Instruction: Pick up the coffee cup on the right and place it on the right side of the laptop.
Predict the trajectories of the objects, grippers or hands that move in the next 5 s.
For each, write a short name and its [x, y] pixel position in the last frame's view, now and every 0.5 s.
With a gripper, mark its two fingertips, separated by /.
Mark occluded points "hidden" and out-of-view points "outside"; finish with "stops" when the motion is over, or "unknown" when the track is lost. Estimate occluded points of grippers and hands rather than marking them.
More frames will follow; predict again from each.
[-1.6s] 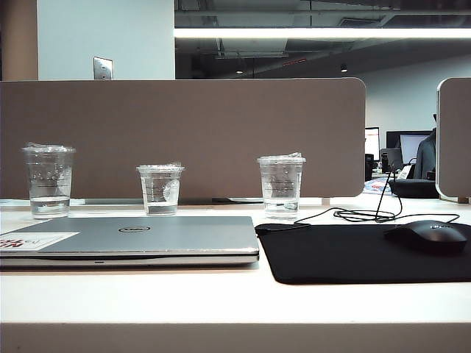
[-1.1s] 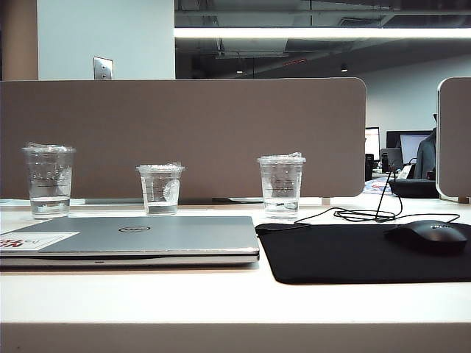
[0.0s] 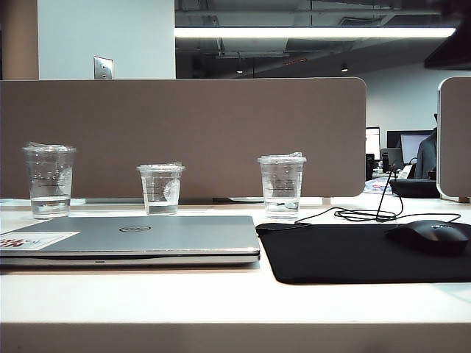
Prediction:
robot's right gripper: [432, 63]/[433, 64] [348, 110]/[381, 118] [299, 153]/[333, 160] [285, 170]/[315, 174] [280, 181]/[309, 184] [276, 193]/[305, 196] [265, 192]/[292, 194] [263, 192]/[291, 193] [263, 189]/[291, 190] [262, 190]/[290, 190] [268, 189]/[284, 190]

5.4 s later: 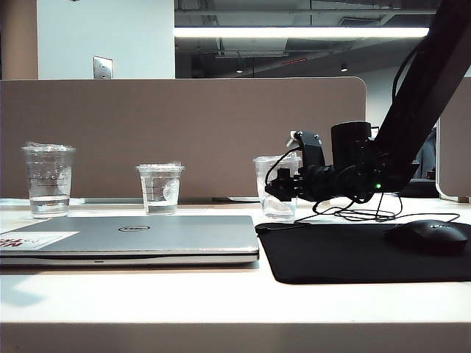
clear lidded plastic cup: [277, 186] [278, 135] [285, 87] [291, 72] [307, 73] [324, 107] [327, 142] [330, 167] [333, 185] [335, 193] [336, 196]
robot's right gripper: [268, 189]/[284, 190] [269, 138]/[285, 140] [275, 94]/[292, 97] [282, 76]/[299, 80] [295, 77]/[314, 82] [311, 114]/[332, 117] [316, 147]/[338, 152] [315, 179]/[338, 184] [317, 189]/[341, 193] [317, 197]/[340, 201] [302, 200]/[343, 209]

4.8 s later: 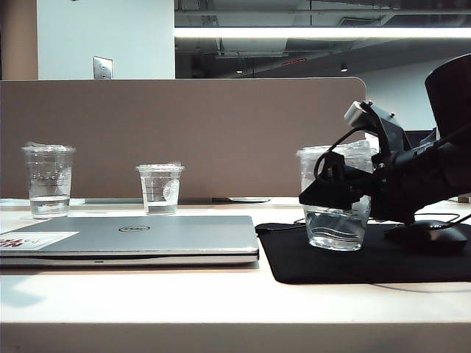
robot's right gripper: [303, 200]/[348, 209] [301, 201]/[341, 210] [314, 186]/[354, 198] [330, 182]/[373, 197] [373, 132]/[391, 140] [452, 63]/[453, 63] outside outside outside outside outside

